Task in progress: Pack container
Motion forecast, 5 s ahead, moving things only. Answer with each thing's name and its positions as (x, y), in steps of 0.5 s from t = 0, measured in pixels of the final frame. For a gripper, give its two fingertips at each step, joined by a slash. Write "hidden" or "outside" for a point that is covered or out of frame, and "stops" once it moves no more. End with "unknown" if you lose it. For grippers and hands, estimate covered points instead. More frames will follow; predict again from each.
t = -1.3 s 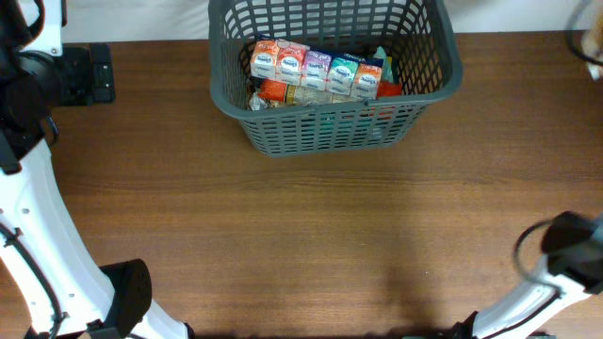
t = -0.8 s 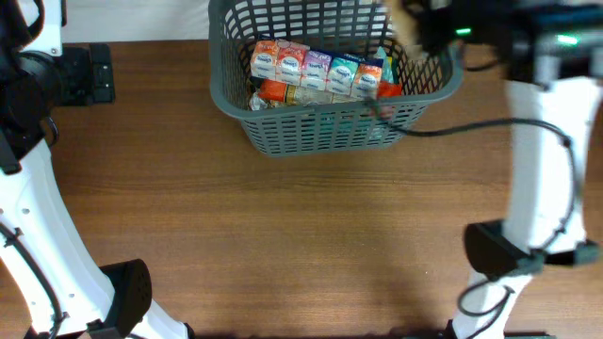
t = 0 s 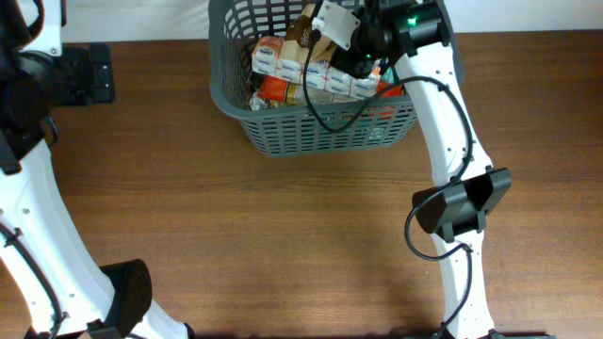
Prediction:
robot's left gripper: (22, 62)/(102, 64) (22, 62)/(102, 64) (22, 62)/(102, 64) (22, 62)/(102, 64) (22, 62)/(102, 64) (22, 62)/(102, 64) (22, 62)/(102, 64) (22, 62)/(102, 64) (22, 62)/(102, 64) (22, 62)/(102, 64) (45, 82)/(122, 86)
robot's right gripper: (332, 62)/(342, 38) (396, 2)/outside outside (586, 25)/outside (584, 29)/outside (528, 47)/(594, 45) (474, 178)/(541, 170) (431, 225)/(483, 214) (420, 234)/(468, 224) stops

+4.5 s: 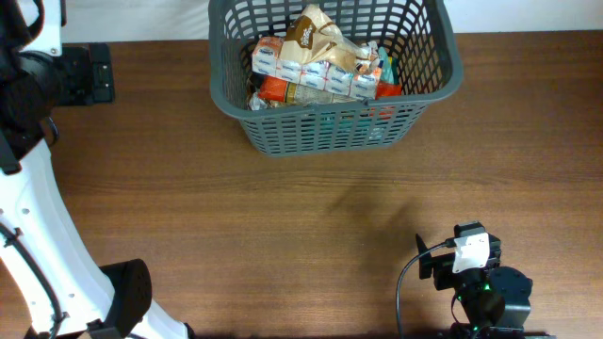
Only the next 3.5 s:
robot's left gripper: (22, 62)/(102, 64) (50, 89)/(127, 94) (99, 133)/(172, 143) (172, 191)/(226, 206) (186, 208)/(235, 223) stops

